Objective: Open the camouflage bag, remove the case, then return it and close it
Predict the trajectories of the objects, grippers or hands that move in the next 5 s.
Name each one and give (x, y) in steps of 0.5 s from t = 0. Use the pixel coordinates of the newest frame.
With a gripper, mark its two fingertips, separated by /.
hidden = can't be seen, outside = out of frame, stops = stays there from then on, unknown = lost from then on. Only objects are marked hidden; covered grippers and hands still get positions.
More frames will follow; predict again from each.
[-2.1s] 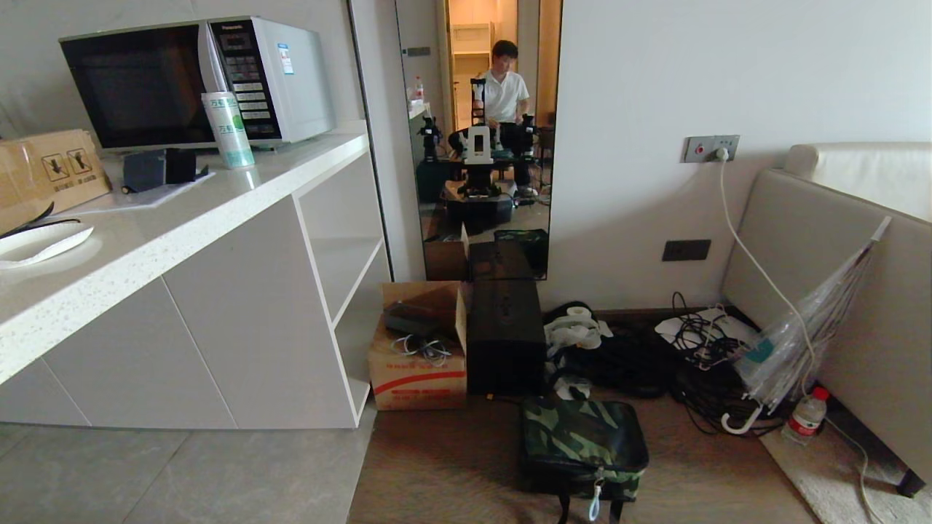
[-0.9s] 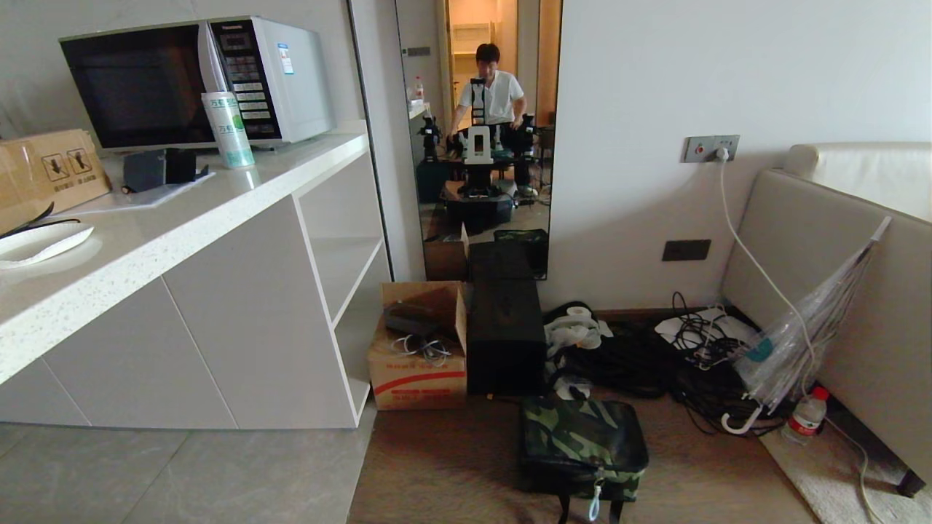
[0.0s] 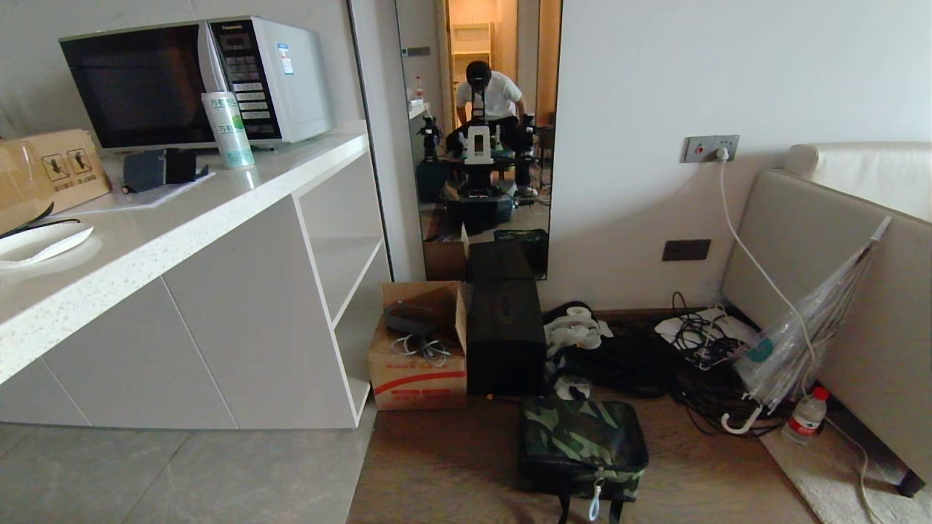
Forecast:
camouflage bag: (582, 448) (582, 448) (582, 447) (582, 444) (584, 428) (586, 404) (589, 381) (593, 360) (598, 339) (603, 318) (612, 297)

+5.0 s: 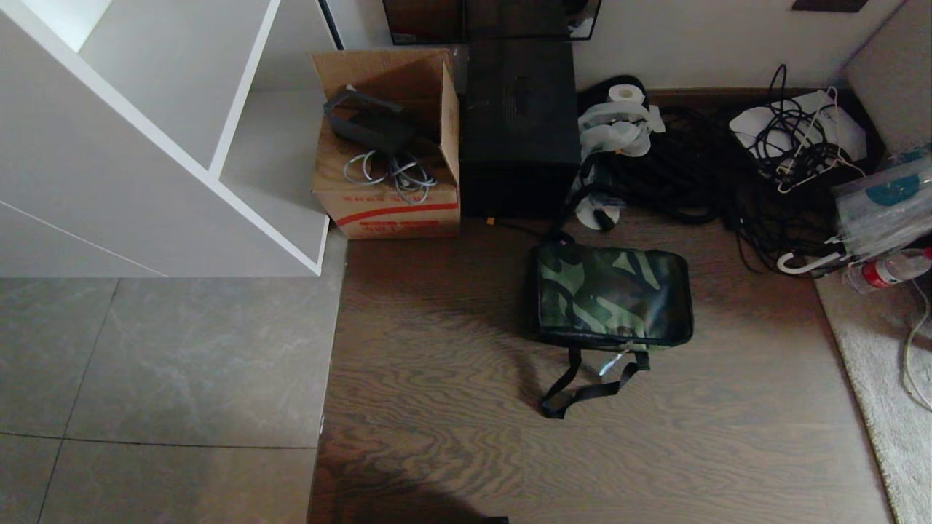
camouflage bag: (612, 297) (618, 283) (625, 271) (629, 271) (631, 278) (632, 285) (632, 287) (632, 287) (636, 280) (644, 269) (647, 265)

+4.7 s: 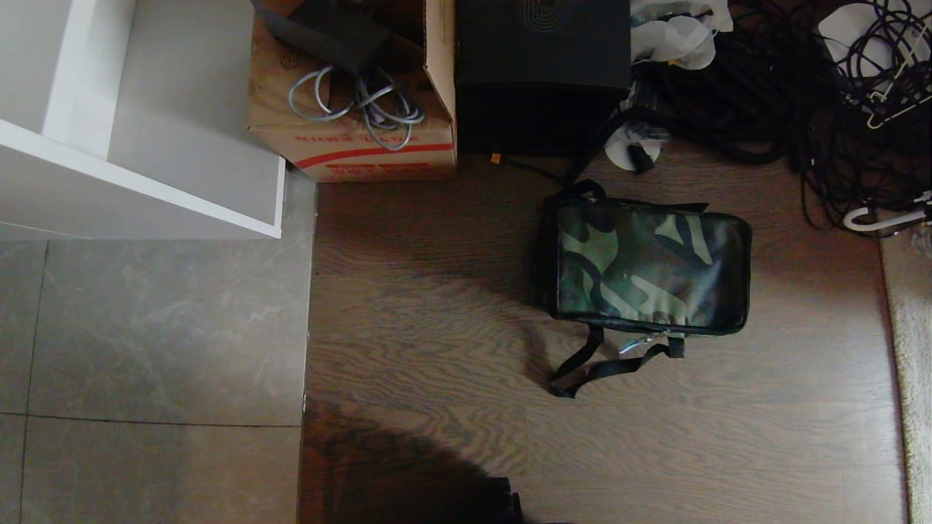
robot's right gripper: outside outside (837, 427)/(839, 427) (681, 367)/(682, 367) (623, 363)/(649, 357) (630, 362)/(669, 354) (626, 346)/(670, 341) (622, 333)/(667, 329) (635, 325)/(659, 322) (646, 327)/(647, 327) (673, 365)/(674, 365)

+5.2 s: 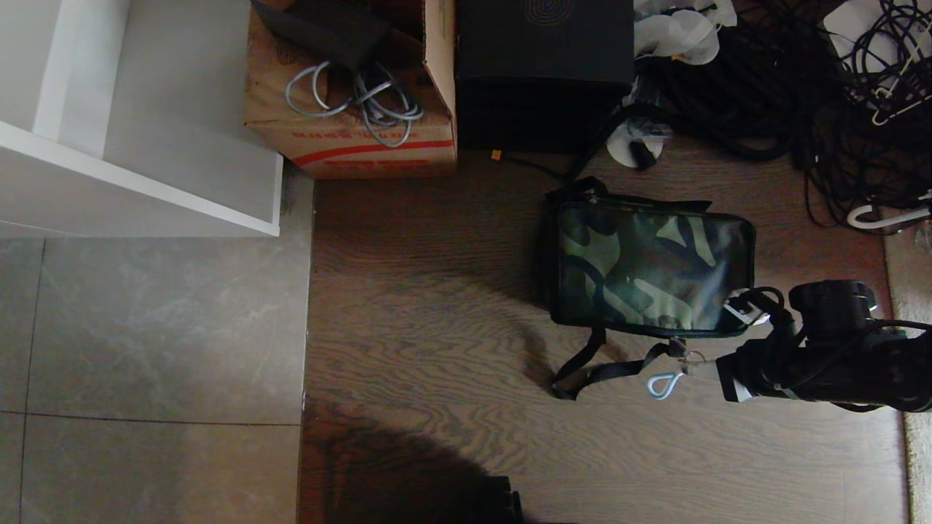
robot's right gripper: (687, 365)/(688, 365) (719, 362)/(720, 361) (749, 353)/(750, 352) (771, 339)/(772, 339) (775, 331)/(776, 331) (775, 305)/(776, 304) (772, 282)/(773, 282) (774, 263)/(775, 263) (772, 250)/(772, 250) (768, 243)/(769, 243) (772, 226)/(773, 226)

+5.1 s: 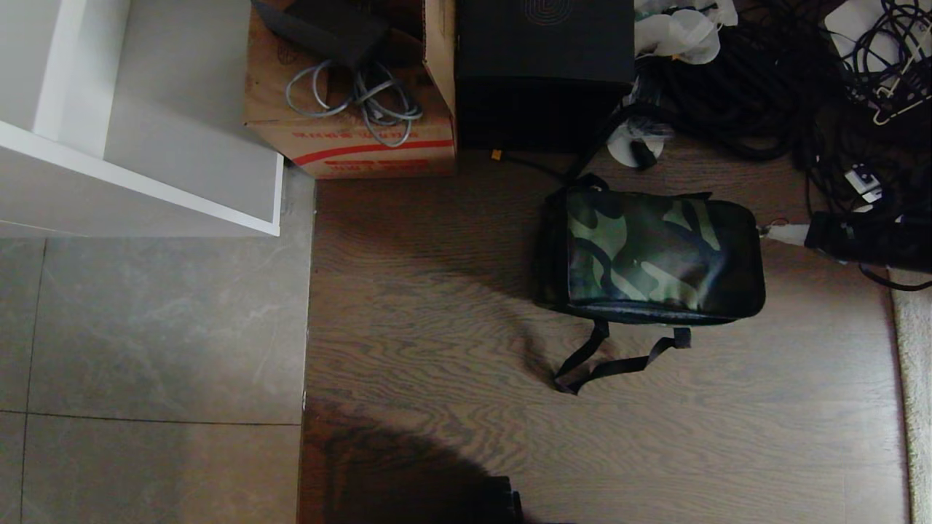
robot's right gripper: (772, 224)/(773, 225) (773, 221)/(774, 221) (770, 221)/(772, 222) (759, 224)/(778, 234) (776, 234)/(790, 248) (767, 251)/(778, 271) (748, 261)/(758, 283) (734, 271)/(749, 286) (730, 278)/(747, 291) (717, 283)/(740, 297) (703, 281)/(727, 299)

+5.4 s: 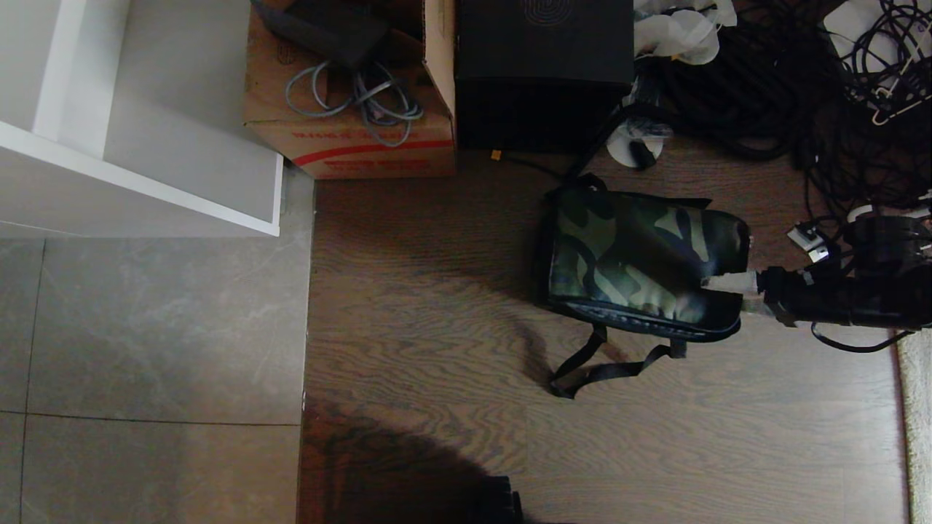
camouflage bag: (644, 263) (644, 260) (644, 256) (644, 251) (645, 249) stops
robot's right gripper: (705, 278)/(727, 296) (719, 278)/(724, 281) (722, 276)/(722, 277) (724, 264)/(724, 264) (731, 238)/(731, 239) (735, 228)/(736, 229) (743, 203)/(744, 204) (753, 180)/(753, 182) (759, 166)/(759, 168) (764, 152)/(764, 164) (777, 117)/(770, 158)

